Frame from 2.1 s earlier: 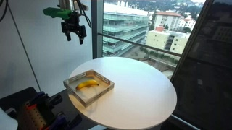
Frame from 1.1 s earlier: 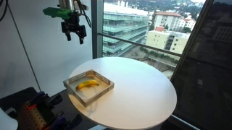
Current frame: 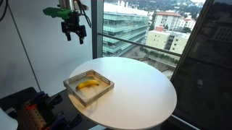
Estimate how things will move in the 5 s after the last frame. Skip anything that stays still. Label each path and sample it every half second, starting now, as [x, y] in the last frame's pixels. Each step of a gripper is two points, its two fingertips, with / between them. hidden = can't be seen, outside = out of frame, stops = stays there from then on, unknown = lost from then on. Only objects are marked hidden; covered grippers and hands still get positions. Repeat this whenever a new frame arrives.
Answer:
gripper: [81, 44]/[70, 41] [81, 44]/[70, 41] [81, 44]/[70, 41] [81, 44]/[70, 41] [81, 45]/[70, 42] [81, 46]/[70, 43] [80, 49]/[71, 45] [80, 53]/[72, 49] [83, 57]/[75, 53] [85, 60]/[77, 56] [86, 64]/[78, 60]

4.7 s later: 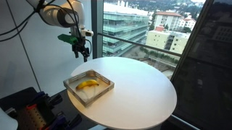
gripper: [85, 62]/[77, 58] [85, 66]/[78, 62] [85, 70]/[78, 66] [86, 73]/[81, 69] [89, 76]/[85, 71] [90, 75]/[87, 71] [91, 74]/[87, 69] [91, 73]/[87, 69] [91, 73]/[87, 69] [91, 74]/[87, 70] [90, 76]/[86, 71]

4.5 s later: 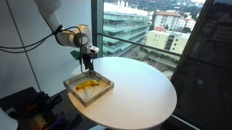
gripper: [91, 74]/[87, 70] [89, 76]/[86, 71] [89, 79]/[87, 73] [89, 81]/[86, 76] [87, 83]/[84, 77] [87, 84]/[84, 78] [88, 84]/[85, 78] [88, 85]/[85, 79] [89, 86]/[85, 80] [89, 86]/[85, 81] [87, 86]/[86, 84]

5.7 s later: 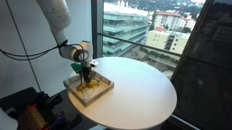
yellow banana: [87, 84] [88, 82] [89, 80] [90, 78] [90, 75] [90, 73] [90, 71] [90, 69] stops
gripper: [87, 86]/[86, 83] [89, 84]/[87, 82] [90, 82]/[88, 80] [91, 79]/[88, 78] [90, 77]/[88, 75] [90, 74]/[88, 72] [90, 72]/[88, 70] [90, 70]/[88, 68] stops

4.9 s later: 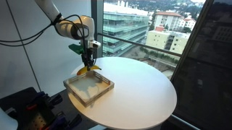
yellow banana: [88, 69] [89, 69] [92, 68] [96, 68] [100, 69] [105, 69] [109, 71] [113, 73] [115, 77] [117, 81] [119, 85]
gripper: [89, 71]/[86, 69] [89, 71]/[86, 69] [92, 70]/[90, 67] [96, 70]/[94, 67] [100, 71]/[99, 68] [105, 71]/[104, 69] [108, 73]/[107, 70] [112, 76]/[111, 73] [114, 79]/[113, 76] [116, 83]/[115, 80] [119, 88]/[117, 85]

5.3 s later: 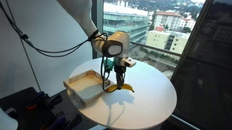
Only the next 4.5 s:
yellow banana: [120, 87] [119, 92] [119, 96] [119, 99] [119, 102] [118, 104] stops
gripper: [119, 89]/[118, 86] [118, 94]/[117, 90] [119, 98]/[118, 94] [119, 101]/[118, 97] [118, 103]/[117, 100] [118, 105]/[117, 100] [119, 105]/[117, 97] [120, 103]/[118, 94] [120, 98]/[118, 90] [119, 93]/[117, 86]

